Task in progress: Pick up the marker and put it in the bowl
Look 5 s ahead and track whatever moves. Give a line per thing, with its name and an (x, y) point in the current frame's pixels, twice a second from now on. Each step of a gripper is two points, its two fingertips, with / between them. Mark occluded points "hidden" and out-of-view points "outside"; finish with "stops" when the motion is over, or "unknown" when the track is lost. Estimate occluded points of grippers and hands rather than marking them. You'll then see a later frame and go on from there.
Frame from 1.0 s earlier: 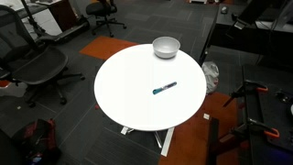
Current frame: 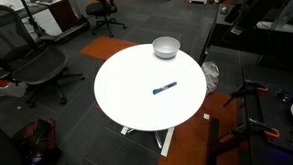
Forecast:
gripper: (227, 21)/(226, 39) (210, 35)/(215, 54) (196, 52)/(203, 69) (184, 62)/(193, 78) (173, 68)/(183, 82) (167, 73)/(177, 86) (164, 76)/(173, 88) (161, 77)/(169, 89) (160, 83)/(169, 95) (163, 88)/(166, 93) (162, 86)/(163, 89)

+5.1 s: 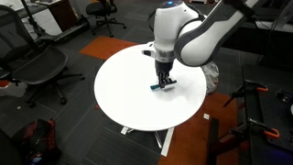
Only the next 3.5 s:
marker with teal cap: (163, 85) (164, 54) (169, 31) (171, 27) (169, 34) (166, 40) (164, 51) (165, 50)
gripper: (161, 85)/(162, 87) (160, 55)/(161, 58) (165, 28)/(165, 31) (169, 25)/(168, 28) (166, 33)/(165, 36) (164, 37)/(163, 39) (165, 34)/(162, 39) (167, 29)/(160, 40)

